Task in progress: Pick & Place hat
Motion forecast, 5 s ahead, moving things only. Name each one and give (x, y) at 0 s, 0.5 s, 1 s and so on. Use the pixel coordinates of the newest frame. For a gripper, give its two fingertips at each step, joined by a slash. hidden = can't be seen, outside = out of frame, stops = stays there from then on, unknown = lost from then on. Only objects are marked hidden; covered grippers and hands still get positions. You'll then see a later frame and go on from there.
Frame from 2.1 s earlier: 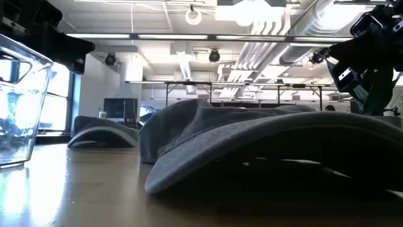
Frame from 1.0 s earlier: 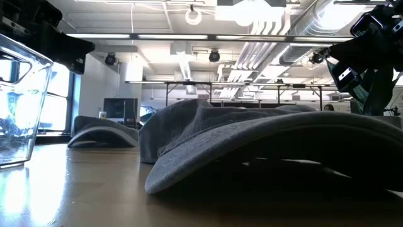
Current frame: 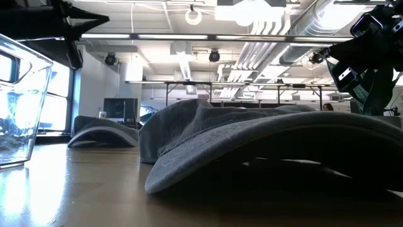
gray baseball cap: (273, 148) (273, 148) (273, 148) (273, 148) (273, 143) (254, 64) (255, 45) (257, 26) (259, 16) (260, 10) (262, 11)
robot's left gripper: (113, 19)/(113, 19) (177, 46)/(177, 46) (211, 110)/(217, 92) (231, 133)/(244, 106) (245, 94)/(245, 92) outside outside outside outside outside outside
robot's right gripper: (330, 51)/(329, 52) (330, 51)/(329, 52) (330, 51)/(329, 52) (330, 51)/(329, 52) (330, 51)/(329, 52) (329, 35)/(328, 37) outside outside outside outside/(283, 12) outside

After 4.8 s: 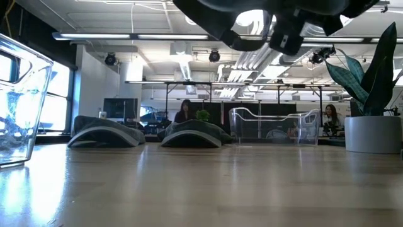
gray baseball cap: (261, 9) (262, 14) (234, 9) (234, 9) (246, 7) (253, 12) (253, 20) (247, 17) (241, 14) (236, 11) (246, 8)
robot's left gripper: outside outside outside outside outside outside outside (191, 13)/(193, 5) (227, 78)/(230, 73) outside outside

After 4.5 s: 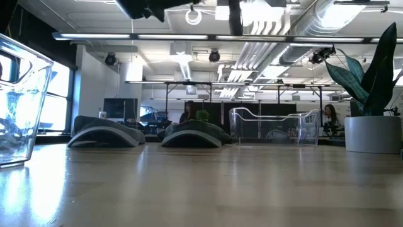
gray baseball cap: (236, 11) (246, 8) (257, 5) (268, 2) (242, 14) (272, 6) hidden hidden hidden hidden hidden

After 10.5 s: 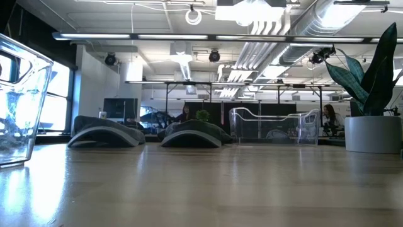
robot's left gripper: outside outside outside outside outside outside outside outside outside (223, 15)/(223, 8) (220, 7)/(221, 6)

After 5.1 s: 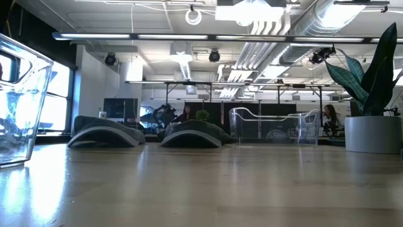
gray baseball cap: hidden hidden (242, 9) (236, 8) (234, 4) hidden hidden hidden hidden (236, 2) hidden

